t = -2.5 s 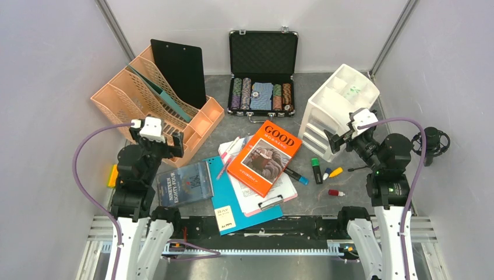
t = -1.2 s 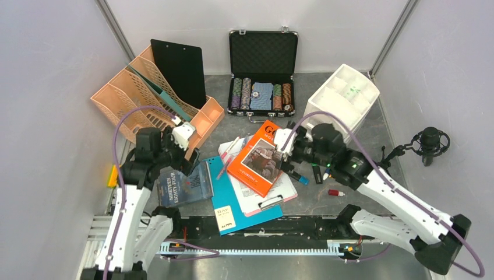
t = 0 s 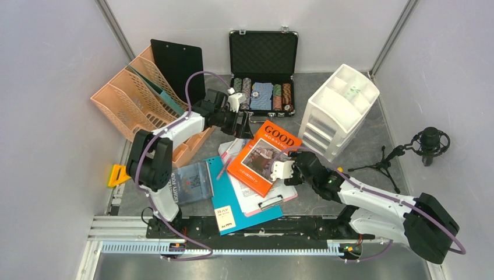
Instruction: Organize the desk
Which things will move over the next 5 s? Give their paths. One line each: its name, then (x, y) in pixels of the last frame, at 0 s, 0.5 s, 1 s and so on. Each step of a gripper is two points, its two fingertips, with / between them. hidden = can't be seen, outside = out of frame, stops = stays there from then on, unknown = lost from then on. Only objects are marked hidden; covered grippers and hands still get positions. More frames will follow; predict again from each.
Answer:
orange book: (265, 158) (265, 158) (265, 158) (265, 158) (265, 158) (265, 158) (264, 158) (264, 157) (260, 150) (247, 149) (233, 149)
robot's left gripper: (240, 133)/(253, 138) (242, 136)/(255, 139) (242, 135)/(255, 139) (245, 135)/(256, 140) (248, 139)/(258, 144) (253, 142)/(262, 145) (254, 143)/(261, 144) (255, 141)/(258, 141) (250, 133)/(253, 133) (236, 116)/(241, 119) (239, 130)/(242, 138)
robot's right gripper: (298, 169)/(300, 152) (294, 164)/(299, 146) (285, 169)/(295, 154) (283, 167)/(293, 156) (283, 169)/(293, 160) (280, 167)/(290, 159) (280, 167)/(289, 158) (280, 167)/(290, 158) (280, 161)/(291, 147) (280, 144)/(291, 124) (278, 141)/(285, 118)

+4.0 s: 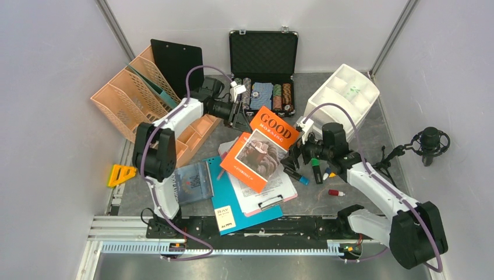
orange book: (260, 149) (246, 149) (232, 149) (234, 152) (235, 152) (236, 153) (238, 153) (242, 153) (243, 152) (243, 146) (242, 120)
robot's left gripper: (250, 132)/(252, 132) (236, 114)/(240, 118) (239, 132)/(242, 140) (241, 139)/(243, 148) (243, 143)/(245, 151) (245, 146)/(246, 155) (241, 142)/(243, 163) (219, 138)/(223, 162) (223, 144)/(226, 165) (224, 147)/(225, 157) (213, 121)/(218, 132)
robot's right gripper: (280, 161)/(291, 146) (280, 142)/(290, 123) (278, 142)/(284, 118) (275, 163)/(277, 141) (271, 161)/(272, 138) (263, 157)/(262, 141) (264, 157)/(263, 147) (273, 155)/(272, 145) (274, 153)/(273, 143) (273, 151)/(272, 140) (269, 123)/(278, 102)

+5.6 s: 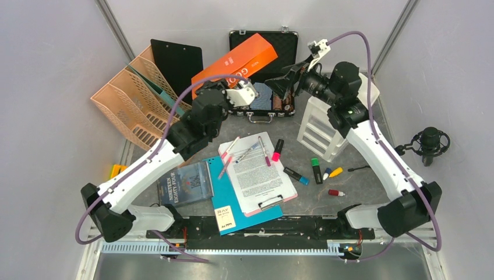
orange book: (235, 68) (243, 79) (248, 87) (249, 92) (254, 87) (269, 68) (251, 68) (214, 87) (184, 111) (170, 115) (161, 119)
robot's left gripper: (209, 81)/(216, 90) (220, 94)/(224, 101) (230, 101)/(234, 106) (237, 111)/(239, 115) (239, 114)/(243, 123) (222, 114)/(230, 125) (153, 95)/(180, 105) (115, 102)/(145, 101) (76, 116)/(105, 107) (84, 116)/(113, 108) (80, 89)/(113, 90)
robot's right gripper: (266, 81)/(281, 69) (263, 93)/(272, 90) (264, 94)/(272, 93) (265, 96)/(271, 97) (273, 95)/(275, 96) (283, 76)/(287, 75) (266, 72)/(272, 68) (224, 96)/(229, 87) (185, 124)/(188, 113) (171, 128)/(174, 118) (172, 124)/(175, 113)

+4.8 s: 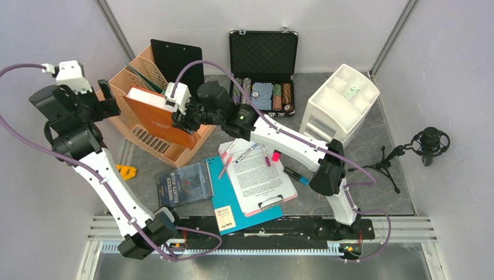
orange book: (161, 118) (164, 121) (176, 130) (178, 121) (179, 109) (196, 114) (208, 121) (213, 128) (217, 130) (221, 132) (221, 123)
robot's left gripper: (82, 103)/(112, 98) (108, 74)/(134, 94) (155, 93)/(169, 121) (149, 92)/(168, 117) (105, 93)/(137, 99) (91, 95)/(118, 93) (83, 95)/(110, 92) (92, 109)/(116, 104) (88, 107)/(111, 99) (96, 107)/(118, 100) (102, 106)/(123, 102)
robot's right gripper: (172, 124)/(175, 113) (173, 126)/(176, 116) (184, 132)/(187, 122) (193, 126)/(196, 116) (186, 113)/(190, 103) (210, 117)/(214, 108) (218, 125)/(222, 116) (222, 131)/(226, 122) (226, 133)/(229, 124) (229, 135)/(233, 126) (230, 131)/(234, 123)

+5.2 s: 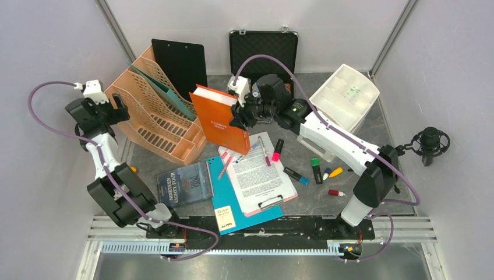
orange book: (221, 119) (212, 105) (205, 107) (208, 113) (204, 109) (182, 111) (170, 115) (158, 122) (157, 125) (156, 129) (154, 134)
pink clipboard with papers: (257, 174) (257, 174) (257, 174) (257, 174) (257, 174) (265, 177) stops
pink pen: (225, 168) (225, 168) (225, 168) (225, 168) (225, 168) (233, 169) stops
white and pink pen: (230, 148) (230, 148) (230, 148) (230, 148) (230, 148) (240, 148) stops
clear blue pen: (247, 152) (247, 152) (247, 152) (247, 152) (247, 152) (257, 155) stops
magenta-capped pen: (265, 152) (265, 152) (265, 152) (265, 152) (265, 152) (278, 155) (281, 155) (281, 155) (281, 155) (281, 155) hidden
pink highlighter: (278, 150) (278, 150) (278, 150) (278, 150) (278, 150) (287, 153) (289, 155) (289, 155) (289, 155) (289, 155) hidden
robot's left gripper: (106, 111)/(127, 107) (122, 123)/(142, 119) (102, 114)/(124, 108) (107, 106)/(128, 102) (112, 108)/(133, 108) (119, 118)/(141, 118) (116, 124)/(138, 123) (111, 120)/(133, 120) (103, 114)/(127, 115) (96, 108)/(121, 108) (91, 102)/(118, 102)
robot's right gripper: (230, 122)/(234, 114) (223, 110)/(227, 101) (217, 111)/(221, 103) (219, 116)/(222, 108) (215, 112)/(218, 104) (196, 113)/(198, 104) (182, 118)/(184, 109) (170, 126)/(172, 117) (169, 130)/(171, 121) (167, 133)/(169, 125) (163, 141)/(165, 132)

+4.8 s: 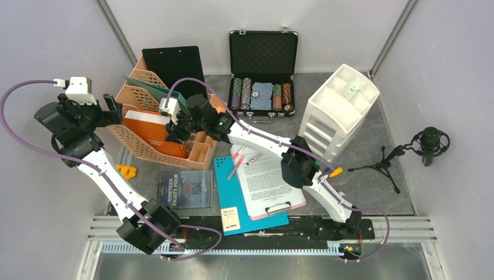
robot's left gripper: (93, 104)/(120, 104) (90, 101)/(118, 100) (97, 103)/(126, 105) (137, 150)/(163, 158) (152, 180)/(173, 189) (148, 189)/(168, 196) (149, 189)/(168, 196) (153, 187)/(170, 195) (156, 187)/(172, 195) (158, 181)/(164, 186) (156, 179)/(166, 187)
robot's right gripper: (165, 139)/(167, 131) (165, 147)/(169, 128) (189, 130)/(195, 105) (229, 161)/(233, 141) (237, 172)/(239, 151) (222, 191)/(222, 173) (211, 200)/(210, 183) stops

